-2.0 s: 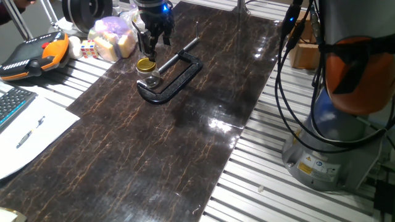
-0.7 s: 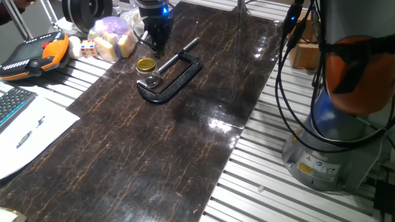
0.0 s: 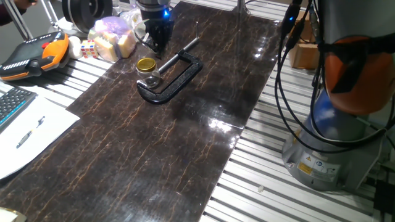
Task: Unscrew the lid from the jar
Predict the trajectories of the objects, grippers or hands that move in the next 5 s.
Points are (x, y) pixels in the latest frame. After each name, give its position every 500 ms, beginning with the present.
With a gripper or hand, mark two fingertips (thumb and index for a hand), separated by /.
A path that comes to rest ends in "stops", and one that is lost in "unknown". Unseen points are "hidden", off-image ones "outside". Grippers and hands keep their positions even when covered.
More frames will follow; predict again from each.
gripper: (161, 57)/(161, 57) (161, 58)/(161, 58) (158, 61)/(158, 61) (155, 56)/(155, 56) (153, 58)/(153, 58) (153, 60)/(153, 60) (153, 60)/(153, 59) (153, 59)/(153, 59) (153, 59)/(153, 59) (150, 56)/(150, 56) (147, 53)/(147, 53)

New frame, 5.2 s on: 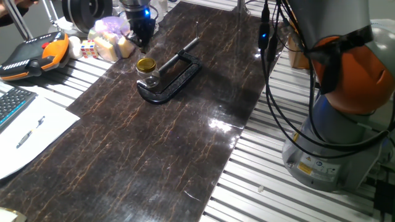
human hand on the left: (31, 2)/(36, 1) (31, 3)/(35, 1) (28, 3)/(32, 1) (25, 3)/(30, 1) (24, 2)/(29, 1) stops

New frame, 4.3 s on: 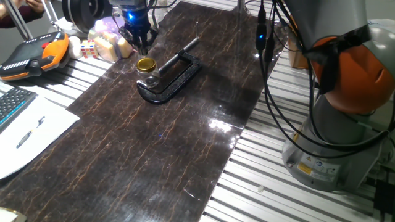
gripper: (143, 54)/(144, 54) (143, 54)/(143, 54) (143, 54)/(143, 54) (143, 54)/(143, 54) (143, 54)/(143, 54) (144, 54)/(144, 54) (144, 55)/(144, 55) (144, 54)/(144, 57) (143, 48)/(144, 60) (143, 47)/(145, 62) (143, 48)/(146, 63)

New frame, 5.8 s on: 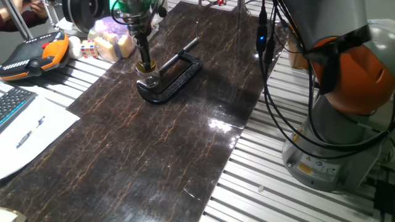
gripper: (146, 53)/(148, 68) (147, 55)/(149, 70) (145, 56)/(148, 70) (144, 56)/(146, 71) (145, 57)/(147, 71) (145, 58)/(148, 72) (146, 59)/(148, 74) stops

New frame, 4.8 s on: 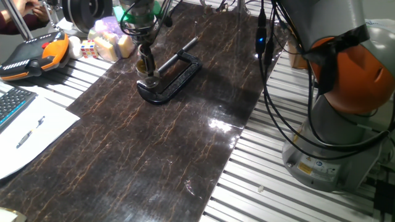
gripper: (145, 61)/(150, 74) (145, 62)/(151, 74) (144, 62)/(151, 74) (143, 62)/(152, 74) (141, 63)/(153, 73) (140, 63)/(154, 73) (140, 63)/(155, 73) (139, 64)/(155, 72) stops

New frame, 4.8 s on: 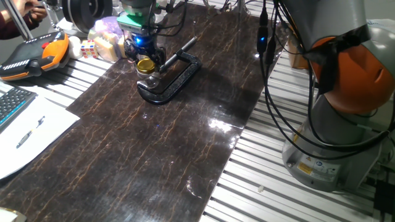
gripper: (138, 66)/(156, 71) (137, 66)/(156, 70) (136, 67)/(156, 70) (136, 68)/(156, 69) (136, 69)/(156, 68) (136, 70)/(156, 67) (136, 71)/(155, 67) (136, 72)/(155, 66) (136, 73)/(154, 65) stops

